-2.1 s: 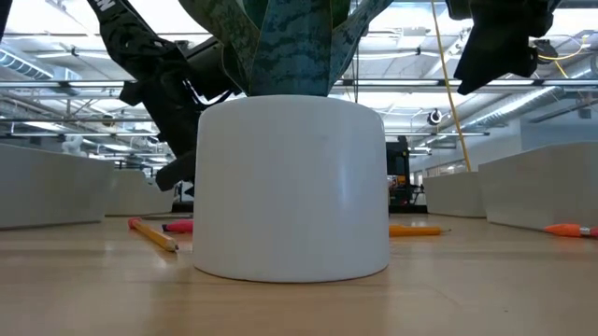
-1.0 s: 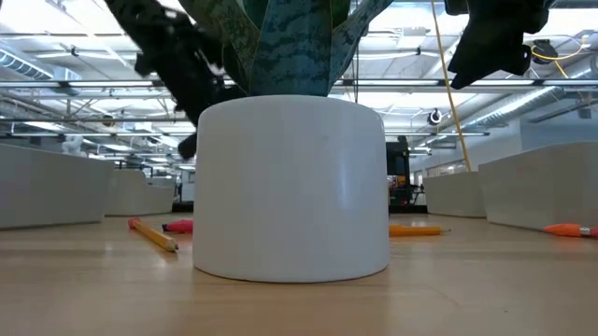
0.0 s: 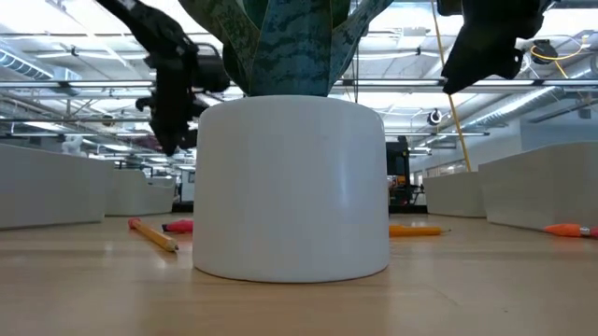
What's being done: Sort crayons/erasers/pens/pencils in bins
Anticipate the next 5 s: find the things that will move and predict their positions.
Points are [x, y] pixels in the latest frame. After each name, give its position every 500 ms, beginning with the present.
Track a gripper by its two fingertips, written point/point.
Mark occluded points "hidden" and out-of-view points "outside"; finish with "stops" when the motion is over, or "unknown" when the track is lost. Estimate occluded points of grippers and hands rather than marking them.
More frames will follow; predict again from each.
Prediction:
purple crayon: [155, 145] [149, 174] hidden hidden hidden hidden hidden hidden hidden hidden hidden
green crayon: hidden hidden hidden hidden hidden hidden hidden hidden [193, 214] [184, 167] hidden
robot's left gripper: [168, 154]/[168, 154] [155, 180]/[155, 180] [147, 186]/[152, 189] [179, 148]/[192, 148] [217, 159]/[213, 161] [235, 183]/[230, 187] [242, 215]/[239, 218] [226, 219]/[223, 221] [202, 221]/[201, 222] [192, 164]/[192, 164] [124, 144]/[124, 145]
robot's right gripper: [444, 79]/[447, 91] [454, 68]/[454, 82] [454, 68]/[454, 82] [453, 68]/[453, 83] [446, 64]/[448, 78] [437, 58]/[439, 74] [439, 58]/[440, 74] [441, 58]/[442, 74] [441, 58]/[442, 74] [441, 58]/[442, 74] [436, 58]/[437, 73]

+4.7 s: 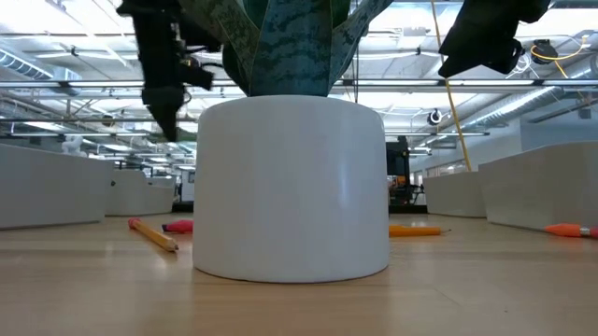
robot's left gripper: [170, 140]/[170, 140] [97, 153]/[97, 153] [83, 165]/[85, 168] [101, 148]/[113, 154] [198, 127]/[205, 127] [190, 94]/[196, 93] [210, 99]/[217, 97] [211, 100]/[217, 98] [210, 100]/[218, 97] [211, 99]/[218, 95] [229, 71]/[232, 59]
robot's right gripper: [441, 57]/[442, 74] [435, 56]/[436, 72] [434, 55]/[435, 71] [430, 52]/[430, 68] [382, 108]/[388, 114] [360, 175]/[368, 175] [365, 209]/[373, 208] [369, 212]/[371, 212] [368, 201]/[370, 201] [375, 168]/[376, 169] [346, 128]/[347, 128]

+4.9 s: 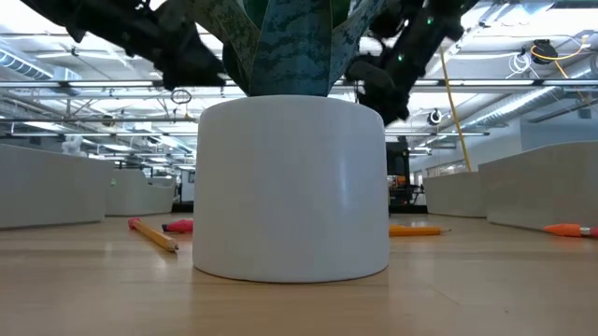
robot's left gripper: [226, 79]/[230, 68] [249, 60]/[249, 39] [277, 39]/[276, 18] [274, 31]/[277, 4] [273, 27]/[275, 17] [292, 48]/[299, 26] [291, 44]/[293, 41] [204, 95]/[206, 95] [131, 154]/[133, 155] [104, 172]/[107, 172] [95, 165]/[107, 168]
robot's right gripper: [355, 141]/[356, 141] [316, 81]/[318, 81] [310, 57]/[312, 57] [305, 38]/[306, 37] [305, 45]/[307, 44] [308, 47]/[309, 46] [308, 53]/[313, 51] [307, 59]/[321, 56] [321, 90]/[328, 97] [336, 70]/[337, 84] [336, 69]/[338, 85]

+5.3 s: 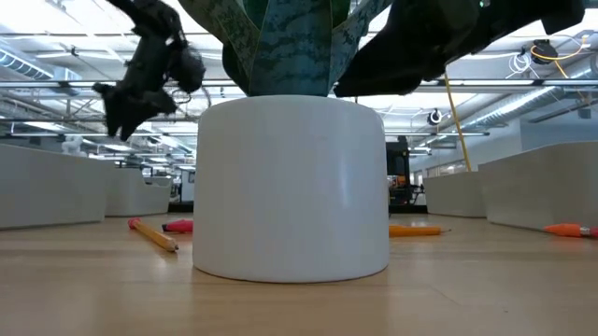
plant in white pot: [291, 149] [291, 149] [291, 149] [292, 149] [299, 149] [306, 149] stops
robot's left gripper: [110, 135]/[121, 138] [209, 104]/[218, 101] [259, 105]/[270, 94] [278, 79]/[282, 63] [283, 75]/[287, 56] [291, 88]/[297, 71] [298, 142]/[308, 139] [303, 167]/[322, 164] [298, 190]/[322, 189] [291, 210]/[307, 209] [256, 211]/[275, 212]
robot's right gripper: [338, 82]/[340, 94] [343, 102]/[346, 109] [361, 124]/[362, 127] [361, 124]/[361, 127] [361, 124]/[361, 127] [374, 97]/[372, 104] [411, 125]/[406, 127] [423, 149]/[417, 144] [461, 176]/[450, 170] [470, 194]/[458, 188] [469, 192]/[455, 186]

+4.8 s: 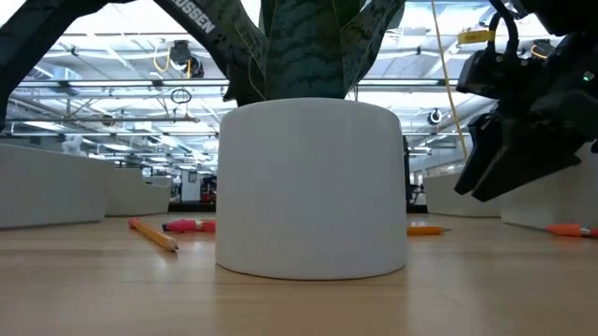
red crayon: hidden hidden hidden [143, 110] [126, 136] hidden hidden hidden hidden hidden hidden
robot's left gripper: [273, 213]/[289, 213] [246, 215]/[263, 217] [247, 217]/[248, 217] [167, 127]/[168, 127] [95, 127]/[96, 129] [110, 158]/[111, 160] [100, 157]/[109, 165] [158, 119]/[167, 118] outside [251, 34]/[257, 27] [250, 36]/[258, 24]
robot's right gripper: [473, 195]/[459, 189] [466, 189]/[451, 183] [466, 189]/[451, 183] [461, 184]/[450, 182] [440, 158]/[431, 164] [424, 127]/[415, 141] [428, 126]/[417, 141] [409, 114]/[400, 125] [382, 105]/[375, 107] [357, 118]/[351, 118] [357, 120]/[351, 119]

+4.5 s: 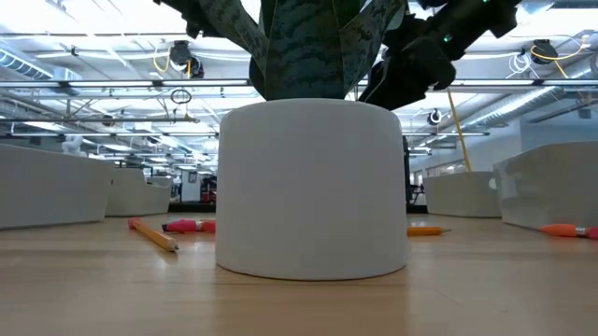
robot's left gripper: [251, 34]/[257, 27] [250, 36]/[258, 24] [241, 44]/[248, 25] [225, 42]/[230, 16] [190, 100]/[197, 78] [182, 118]/[186, 100] [189, 113]/[196, 93] [213, 96]/[224, 83] [247, 41]/[255, 20] outside outside
robot's right gripper: [357, 118]/[351, 118] [357, 120]/[351, 119] [386, 130]/[376, 130] [413, 104]/[398, 110] [385, 159]/[368, 158] [373, 209]/[367, 207] [378, 216]/[374, 214] [369, 171]/[378, 170] [398, 199]/[410, 197] [402, 203]/[415, 203] [398, 215]/[414, 215]

